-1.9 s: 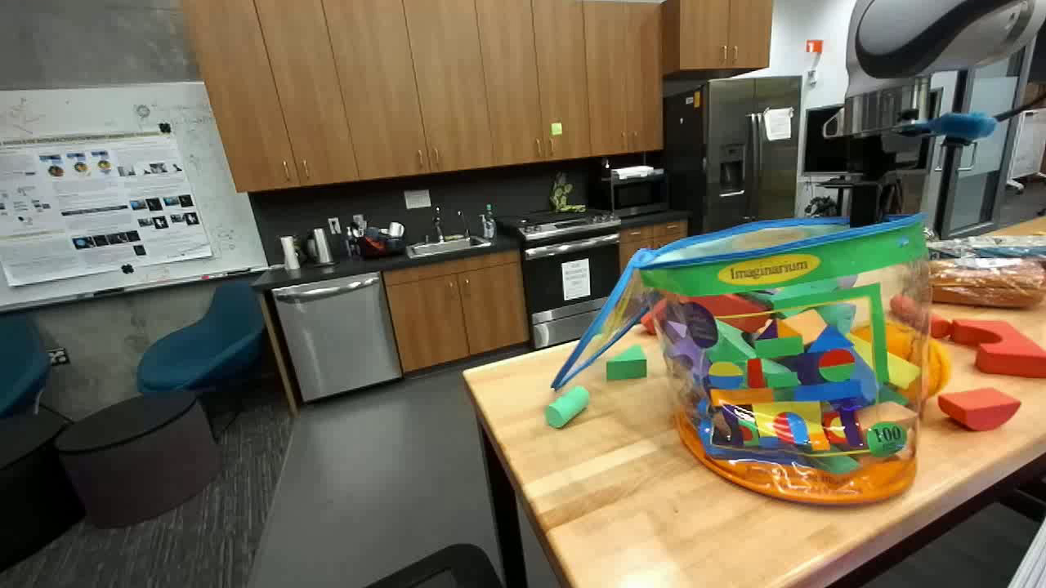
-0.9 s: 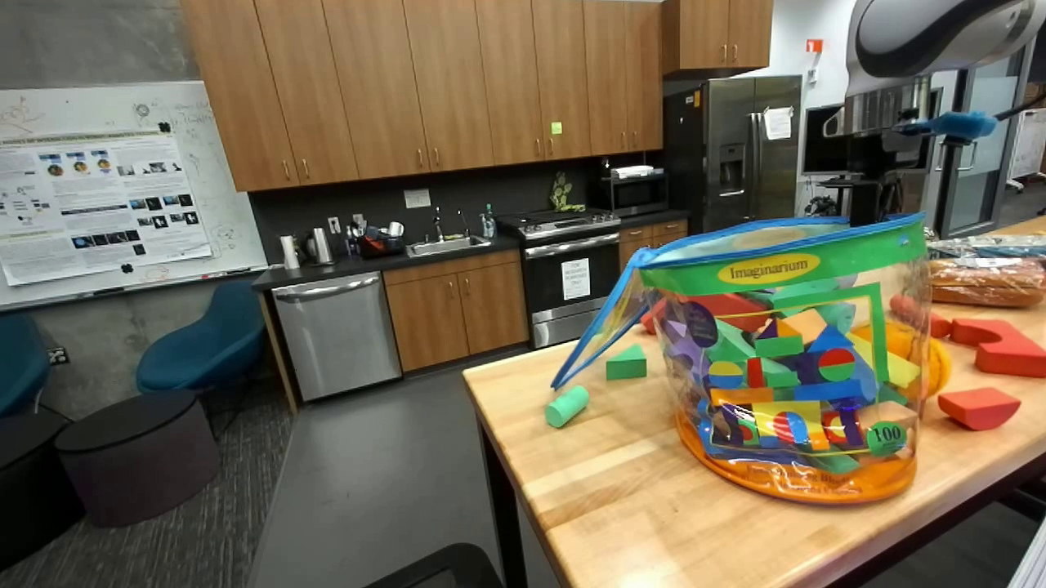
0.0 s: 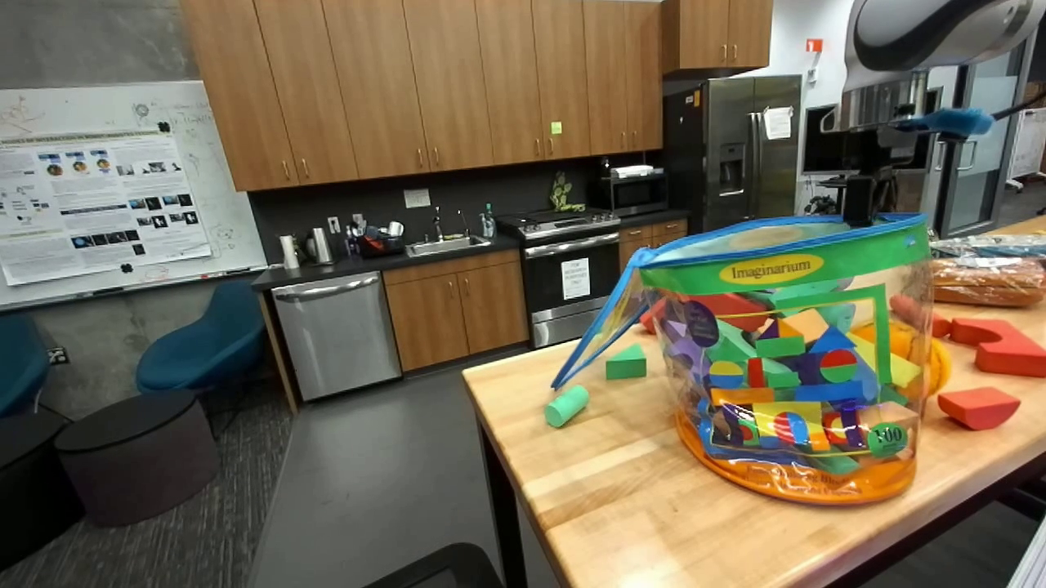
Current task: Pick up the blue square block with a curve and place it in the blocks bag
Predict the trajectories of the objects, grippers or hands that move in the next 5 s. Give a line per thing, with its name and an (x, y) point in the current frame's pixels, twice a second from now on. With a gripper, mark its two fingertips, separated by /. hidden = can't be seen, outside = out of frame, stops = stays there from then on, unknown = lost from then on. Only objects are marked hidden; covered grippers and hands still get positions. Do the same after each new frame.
gripper: (875, 246)/(858, 256) (840, 117)/(827, 121) (876, 39)/(854, 45) (912, 95)/(881, 98) (965, 218)/(930, 219) (926, 222)/(894, 224) (920, 211)/(891, 215) (919, 213)/(890, 217) (905, 240)/(870, 245) (885, 273)/(843, 275) (874, 292)/(825, 285)

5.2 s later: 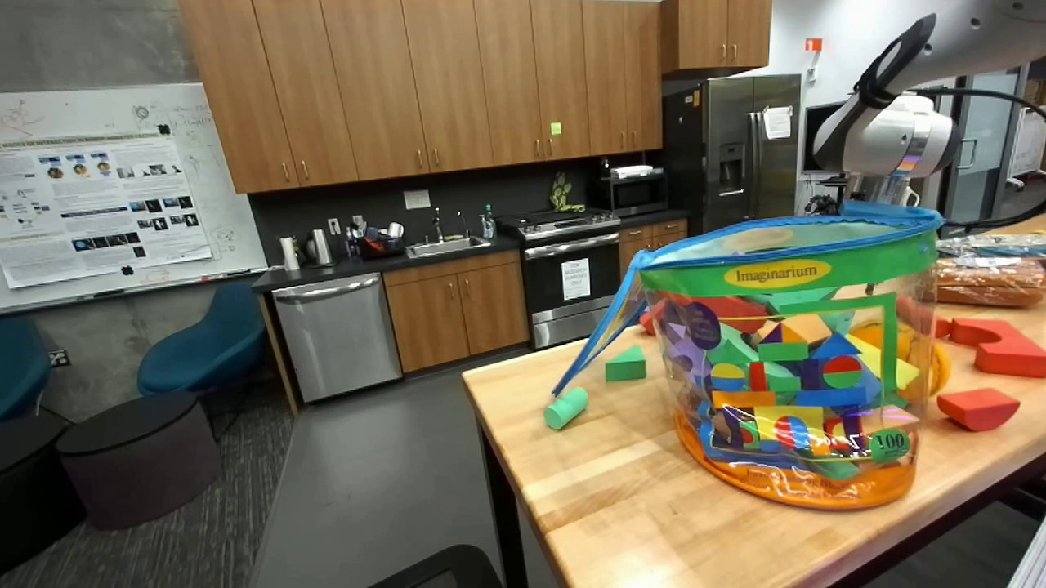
blue block with curved notch: hidden hidden hidden hidden hidden hidden hidden hidden hidden (812, 162) (778, 126)
gripper: (865, 296)/(815, 286) (863, 294)/(813, 285) (850, 298)/(802, 287) (831, 310)/(786, 299) (821, 314)/(780, 305) (815, 325)/(791, 321) (812, 324)/(800, 322) (830, 282)/(818, 282) (836, 220)/(824, 220) (809, 171)/(798, 171) (770, 130)/(760, 129)

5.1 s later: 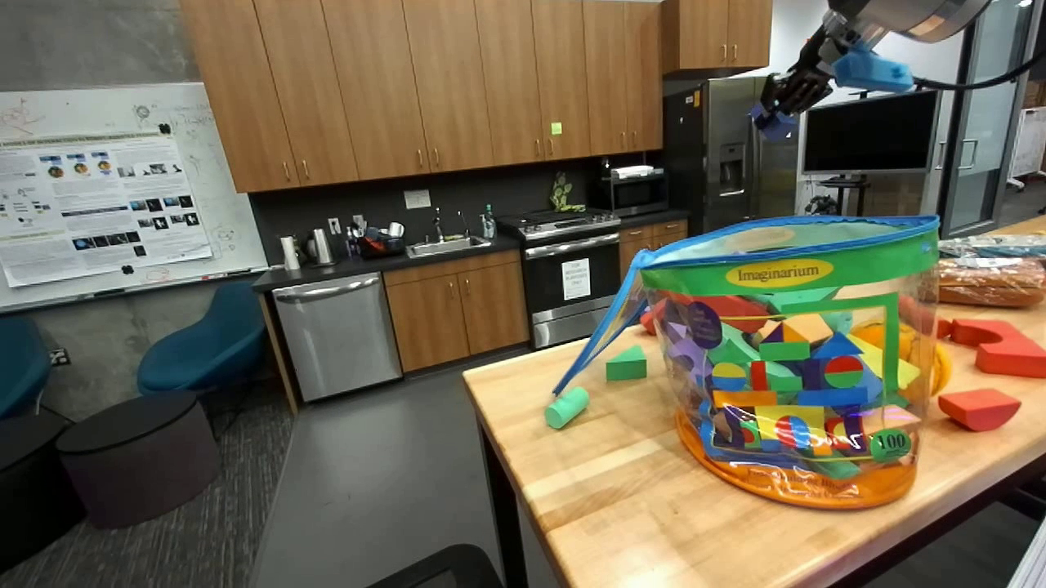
blue block with curved notch: (773, 121) (752, 128) (749, 153) (738, 162) hidden hidden hidden hidden hidden hidden hidden
gripper: (765, 128)/(756, 127) (743, 139)/(737, 139) (740, 166)/(737, 169) (730, 173)/(731, 179) (723, 183)/(726, 190) (724, 178)/(730, 193) (725, 177)/(731, 194) (757, 153)/(759, 176) (791, 139)/(777, 155) (834, 144)/(810, 157) (861, 183)/(837, 191)

